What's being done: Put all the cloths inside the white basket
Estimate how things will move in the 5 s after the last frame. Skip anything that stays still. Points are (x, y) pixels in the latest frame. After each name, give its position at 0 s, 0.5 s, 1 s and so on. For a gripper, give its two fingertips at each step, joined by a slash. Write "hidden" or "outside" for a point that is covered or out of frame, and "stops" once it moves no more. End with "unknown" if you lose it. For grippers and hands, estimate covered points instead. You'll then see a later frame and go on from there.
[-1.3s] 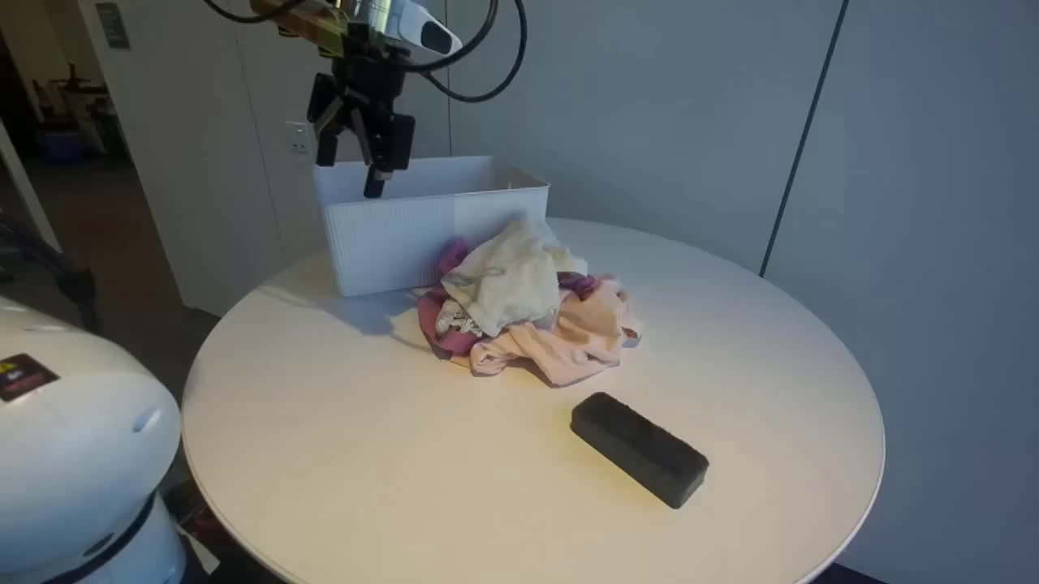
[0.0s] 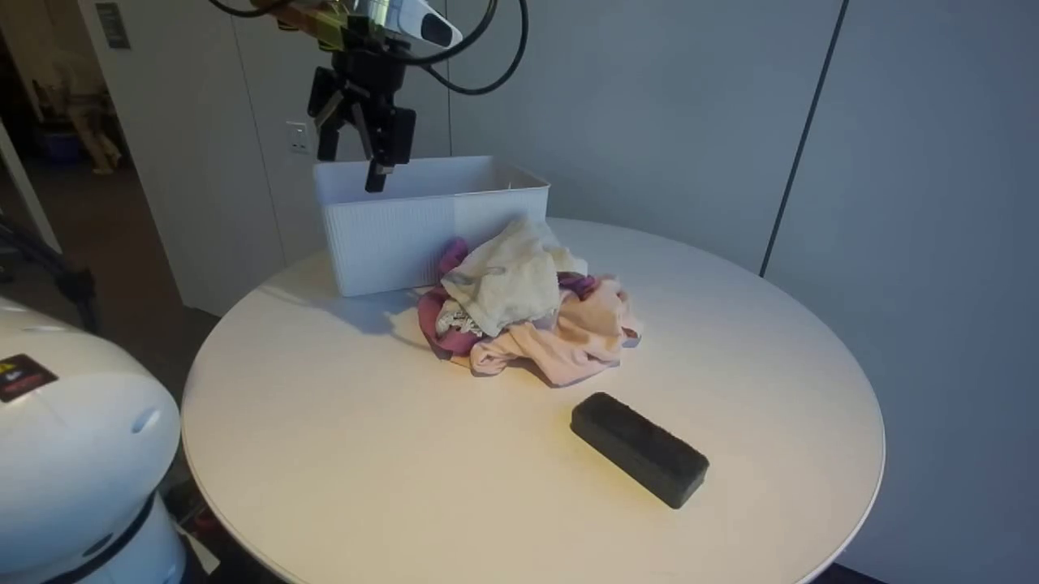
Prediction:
white cloth: (511, 277) (511, 277) (511, 277) (510, 284) (508, 311) (529, 322) (553, 305) (546, 229) (508, 102) (429, 0) (382, 5)
peach cloth: (563, 333) (563, 333) (563, 333) (564, 333) (571, 338) (594, 346) (616, 347) (605, 312) (573, 225) (515, 104) (448, 89)
magenta cloth: (489, 300) (489, 300) (489, 300) (488, 301) (489, 308) (507, 318) (542, 310) (555, 255) (519, 152) (451, 50) (396, 41)
gripper: (376, 192)/(331, 164) (376, 192)/(331, 164) (426, 206)/(387, 180) (526, 277)/(497, 251) (519, 363)/(493, 339) (528, 365)/(515, 348) (555, 371)/(549, 355) (543, 258)/(534, 245) (530, 115)/(515, 109) outside outside

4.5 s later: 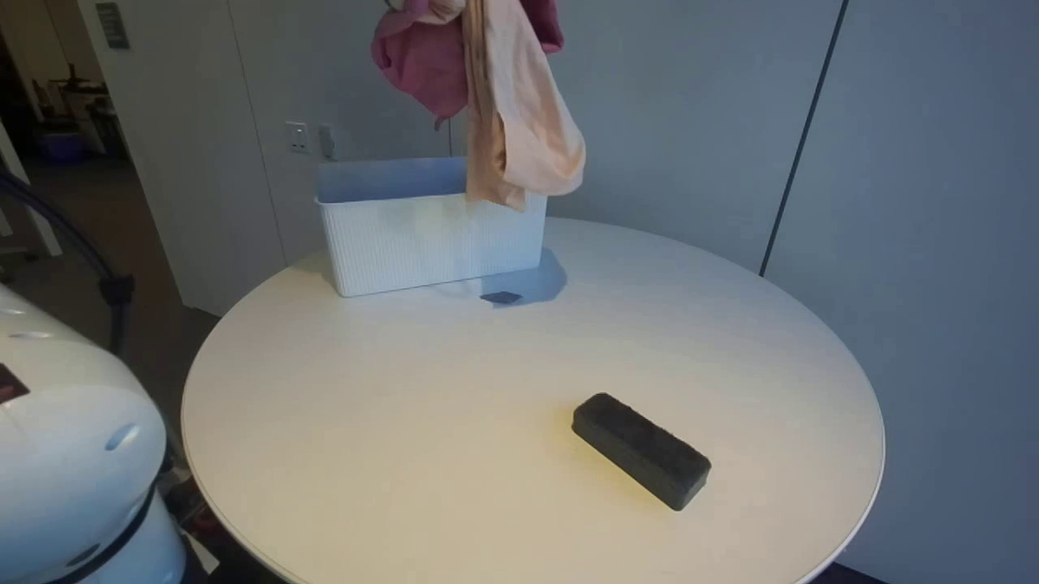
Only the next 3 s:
white cloth: (432, 0) (385, 5) (411, 92) (441, 181) (451, 189) (457, 187) (459, 185)
peach cloth: (519, 105) (453, 90) (451, 154) (453, 220) (459, 227) stops
magenta cloth: (455, 50) (400, 41) (426, 118) (457, 196) (466, 206) stops
gripper: outside outside (386, 124)/(369, 119) (454, 197)/(437, 194) (469, 215)/(449, 212) (484, 182)/(440, 172) (497, 65)/(445, 46)

